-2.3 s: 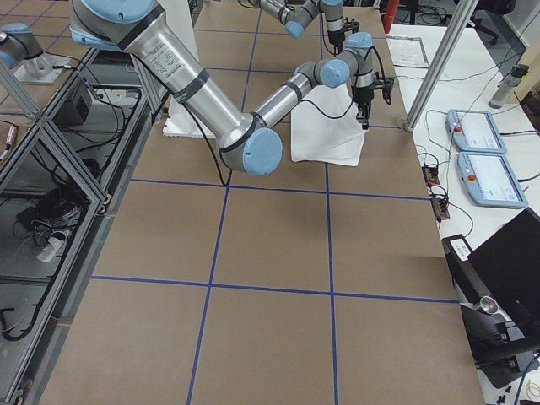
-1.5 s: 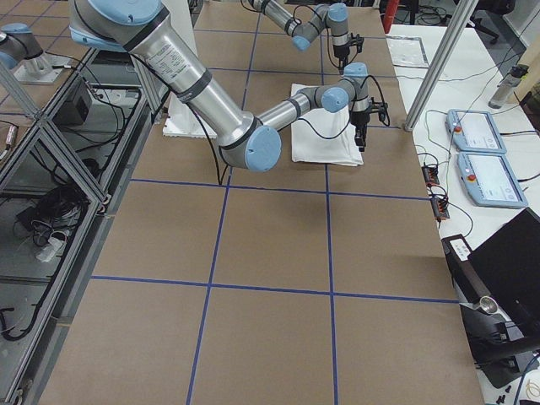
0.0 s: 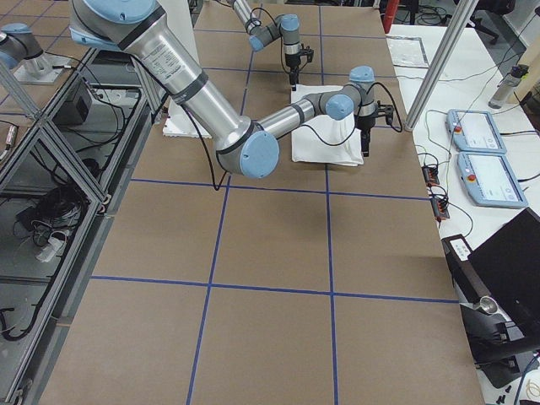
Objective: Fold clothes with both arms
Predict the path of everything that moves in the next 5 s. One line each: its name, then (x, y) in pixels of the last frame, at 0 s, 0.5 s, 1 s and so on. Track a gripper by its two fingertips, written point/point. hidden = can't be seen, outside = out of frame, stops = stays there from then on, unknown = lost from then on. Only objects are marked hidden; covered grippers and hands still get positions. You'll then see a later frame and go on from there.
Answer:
white t-shirt: (327, 125) (325, 116) (323, 107) (321, 99) (328, 96) (335, 93) (340, 91) stops
robot's left gripper: (296, 85)/(294, 92) (295, 89)/(294, 92) (298, 86)/(298, 87) (330, 62)/(330, 62) (352, 56)/(352, 57) (359, 54)/(357, 59) (360, 48)/(355, 59) stops
robot's right gripper: (367, 142)/(366, 156) (367, 141)/(366, 155) (366, 141)/(365, 155) (364, 139)/(364, 153) (356, 131)/(355, 146) (343, 116)/(340, 131) (340, 105)/(336, 119) (341, 106)/(338, 118) (340, 109)/(339, 118) stops

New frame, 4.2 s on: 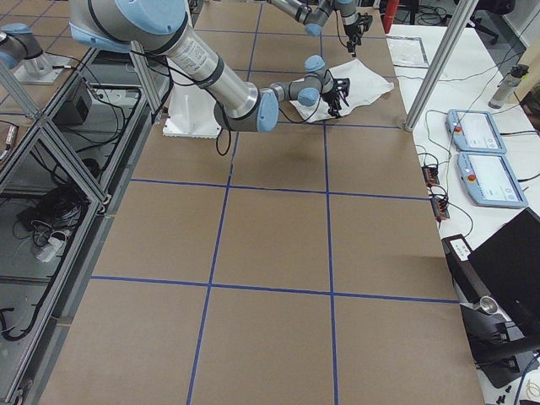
white t-shirt: (340, 91) (340, 91) (339, 92) (339, 92) (337, 101) (327, 109) (316, 118) stops
robot's right gripper: (340, 110)/(339, 118) (339, 112)/(338, 117) (338, 116)/(338, 116) (340, 114)/(340, 115) (336, 119)/(336, 120) (304, 127)/(304, 127) (288, 135)/(288, 136) (297, 122)/(297, 132) (297, 117)/(298, 129) (290, 124)/(292, 134) (285, 125)/(287, 135)

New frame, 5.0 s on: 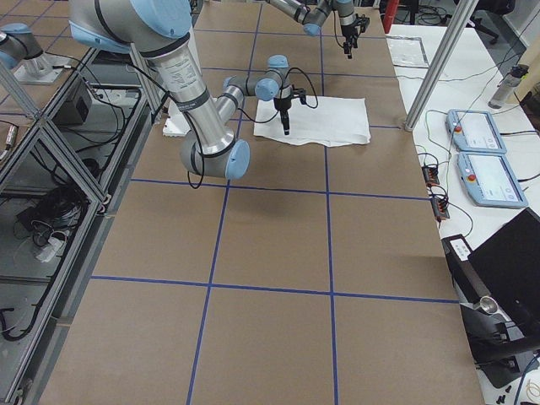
robot's right gripper: (285, 125)/(287, 135) (282, 129)/(285, 138) (276, 141)/(281, 149) (275, 145)/(280, 154) (301, 129)/(305, 139) (316, 123)/(318, 130) (319, 125)/(319, 126) (320, 125)/(321, 128) (319, 127)/(321, 131) (320, 128)/(320, 128) (316, 132)/(316, 132)

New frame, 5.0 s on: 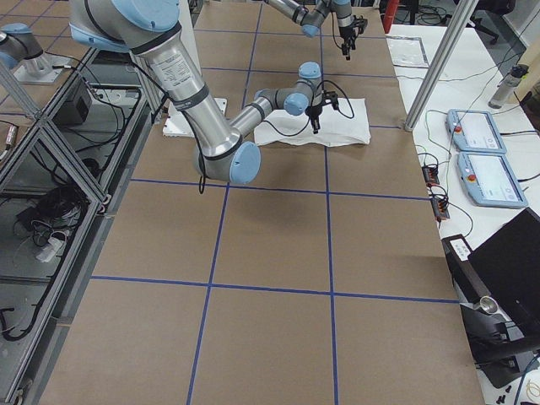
robot's left gripper: (353, 51)/(347, 61) (353, 51)/(347, 61) (352, 53)/(347, 62) (334, 61)/(330, 68) (300, 72)/(297, 76) (279, 86)/(277, 89) (270, 93)/(268, 96) (269, 95)/(267, 98) (267, 97)/(264, 99) stops
robot's right gripper: (315, 134)/(315, 134) (310, 144)/(311, 147) (311, 134)/(314, 146) (302, 121)/(301, 138) (278, 121)/(274, 138) (270, 122)/(266, 140) (270, 122)/(266, 141) (270, 123)/(265, 141) (270, 123)/(265, 141) (269, 124)/(265, 142) (268, 124)/(261, 142)

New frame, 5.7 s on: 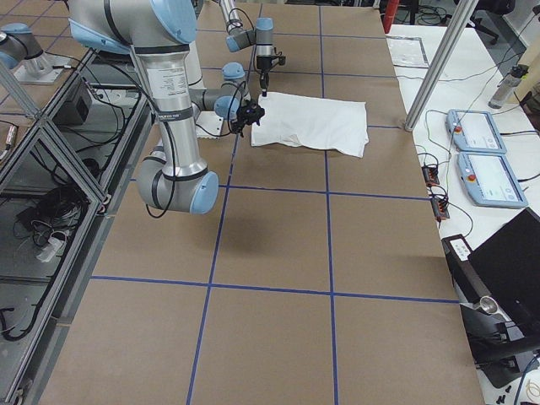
white t-shirt: (311, 123) (311, 123) (310, 123) (310, 123) (310, 123) (309, 122) (295, 117) (290, 117) (286, 117) (288, 118) (297, 119)
robot's left gripper: (264, 98)/(264, 98) (265, 97)/(264, 97) (265, 97)/(265, 97) (265, 96)/(265, 96) (265, 96)/(265, 96) (264, 95)/(264, 95) (255, 81)/(255, 81) (246, 65)/(245, 65) (271, 78)/(270, 78) (299, 79)/(299, 79) (317, 85)/(317, 85)
robot's right gripper: (258, 126)/(243, 137) (261, 119)/(246, 129) (262, 121)/(247, 132) (262, 123)/(248, 133) (261, 126)/(251, 133) (259, 128)/(259, 128) (250, 112)/(250, 112) (241, 99)/(241, 99) (260, 107)/(260, 107) (280, 110)/(280, 110) (297, 115)/(297, 116)

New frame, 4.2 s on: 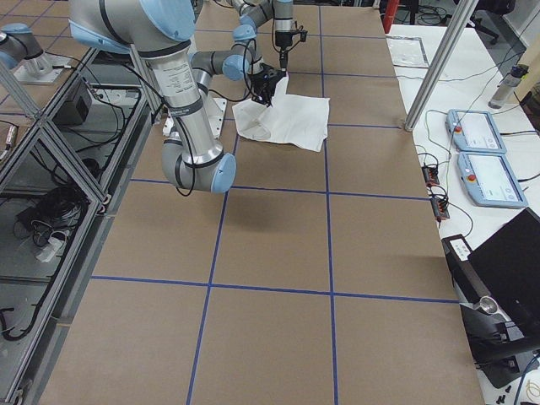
white t-shirt: (283, 117) (292, 118) (300, 119) (306, 120) stops
robot's left gripper: (284, 78)/(284, 78) (308, 82)/(308, 83) (322, 88)/(322, 88) (330, 95)/(330, 96) (336, 87)/(334, 94) (343, 71)/(337, 79) (347, 56)/(340, 63) stops
robot's right gripper: (270, 109)/(270, 109) (288, 112)/(288, 112) (303, 121)/(303, 121) (314, 129)/(314, 129) (327, 119)/(321, 128) (327, 106)/(319, 118) (308, 98)/(302, 109) (289, 103)/(287, 112) (284, 110)/(284, 115) (284, 111)/(284, 113) (287, 110)/(287, 110)

